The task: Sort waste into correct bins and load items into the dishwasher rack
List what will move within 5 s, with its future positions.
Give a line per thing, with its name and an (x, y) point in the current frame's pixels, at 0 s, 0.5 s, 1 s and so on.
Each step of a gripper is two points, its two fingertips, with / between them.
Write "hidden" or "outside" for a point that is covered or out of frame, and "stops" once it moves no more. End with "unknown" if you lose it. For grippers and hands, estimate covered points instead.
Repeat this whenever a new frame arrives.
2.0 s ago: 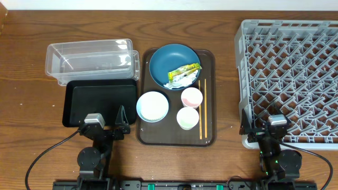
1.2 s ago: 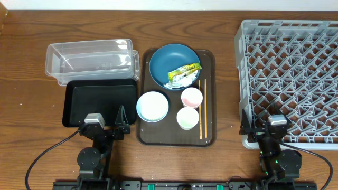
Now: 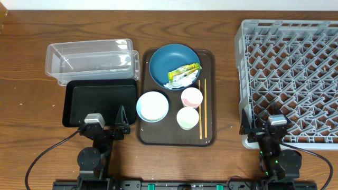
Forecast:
yellow snack wrapper: (184, 71) (184, 71) (184, 71) (184, 71) (184, 71) (184, 71) (181, 61) (167, 48) (118, 32) hidden hidden
crumpled white napkin: (182, 80) (182, 80) (182, 80) (182, 80) (182, 80) (182, 80) (177, 73) (164, 64) (121, 54) hidden hidden
robot's left gripper: (97, 110)/(121, 107) (97, 110)/(121, 107) (95, 111)/(121, 105) (101, 83)/(126, 77) (148, 53)/(170, 60) (168, 70)/(187, 79) (175, 78)/(178, 79) (155, 54)/(155, 54) (103, 45)/(109, 44) (96, 49)/(110, 47) (131, 64)/(146, 65)
robot's right gripper: (243, 109)/(272, 106) (245, 107)/(275, 104) (246, 91)/(275, 90) (242, 85)/(270, 83) stops

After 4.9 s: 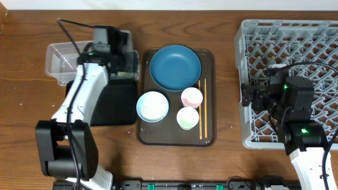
pale green cup: (187, 118) (187, 118) (187, 118) (185, 117) (180, 110) (182, 86) (189, 76) (195, 78) (199, 76) (205, 72) hidden
robot's left gripper: (124, 60)/(139, 61) (155, 92)/(170, 94) (168, 113)/(183, 115) (175, 121)/(181, 122) (171, 124)/(171, 124) (166, 76)/(166, 76) (180, 77)/(180, 77) (192, 84)/(192, 83) (191, 83)/(193, 82) (167, 89)/(176, 85) (133, 85)/(146, 83)
robot's right gripper: (242, 85)/(270, 83) (242, 85)/(270, 83) (242, 85)/(270, 83) (242, 85)/(270, 84) (242, 86)/(270, 84) (225, 82)/(248, 74) (208, 92)/(214, 71) (203, 95)/(206, 74) (204, 91)/(206, 78) (219, 78)/(227, 72) (301, 63)/(317, 68)

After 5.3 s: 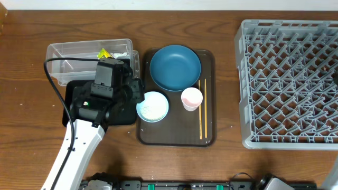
pink cup: (192, 99) (192, 99) (192, 99) (192, 99) (192, 99) (187, 93) (175, 80) (170, 72) (174, 72) (178, 71) (184, 69)
robot's left gripper: (130, 86)/(144, 85) (130, 87)/(143, 85) (130, 87)/(143, 85) (128, 82)/(149, 80) (157, 86)/(176, 88) (175, 101)/(183, 101) (178, 95)/(179, 95) (161, 63)/(161, 63) (179, 71)/(179, 71) (179, 72)/(179, 72) (176, 76)/(180, 73)
robot's right gripper: outside outside outside (337, 67)/outside (268, 59)/(293, 68) (261, 60)/(287, 67) (263, 62)/(290, 69) (227, 65)/(242, 58) (188, 82)/(191, 63) (184, 81)/(184, 66) (184, 78)/(186, 67)

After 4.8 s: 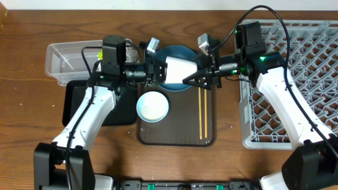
pink cup: (181, 71) (207, 65) (294, 62) (336, 92) (334, 96) (332, 99) stops
dark blue plate: (175, 68) (175, 68) (175, 68) (175, 68) (175, 68) (175, 68) (175, 68) (176, 68) (181, 64) (214, 51) (295, 28)
robot's left gripper: (178, 73)/(180, 71) (157, 89)/(166, 84) (121, 87)/(133, 82) (116, 88)/(129, 84) (116, 88)/(129, 84) (116, 88)/(129, 84) (114, 98)/(127, 93) stops
robot's right gripper: (184, 80)/(184, 67) (203, 69)/(213, 62) (304, 61)/(321, 68) outside (331, 90)/outside (328, 65)/outside (235, 43)/(259, 43) (194, 62)/(209, 60) (200, 63)/(200, 63) (249, 26)/(249, 26) outside

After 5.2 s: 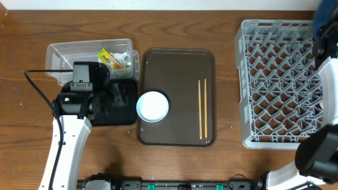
dark blue plate: (327, 18) hidden hidden hidden hidden hidden (335, 42) stops
robot's left gripper: (113, 99)/(126, 94) (113, 99)/(126, 94) (113, 99)/(126, 94) (113, 99)/(126, 94) (113, 99)/(126, 94) (113, 99)/(126, 94) (112, 99)/(127, 94) (113, 99)/(128, 94) (146, 95)/(160, 93) (165, 105)/(175, 104) (169, 105)/(170, 105)
robot's right gripper: outside outside outside outside outside (296, 33)/(330, 32) (218, 56)/(243, 49) (187, 77)/(208, 68) (222, 67)/(247, 64) (229, 66)/(254, 65) (229, 66)/(254, 65)

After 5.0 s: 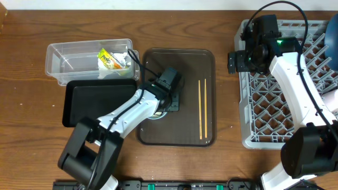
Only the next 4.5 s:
light blue bowl: (154, 105) (131, 99) (117, 95) (113, 93) (114, 91) (113, 91) (112, 91) (112, 93) (117, 93) (125, 92)
white rice: (154, 108) (131, 103) (113, 101) (109, 104) (111, 109) stops
robot's left gripper: (169, 105)/(170, 105) (146, 93)/(147, 93) (122, 87)/(122, 87) (116, 84)/(116, 84) (112, 82)/(112, 81) (112, 83)/(112, 83) (110, 82)/(110, 82) (109, 83)/(109, 82) (114, 88)/(114, 87) (146, 88)/(146, 88)

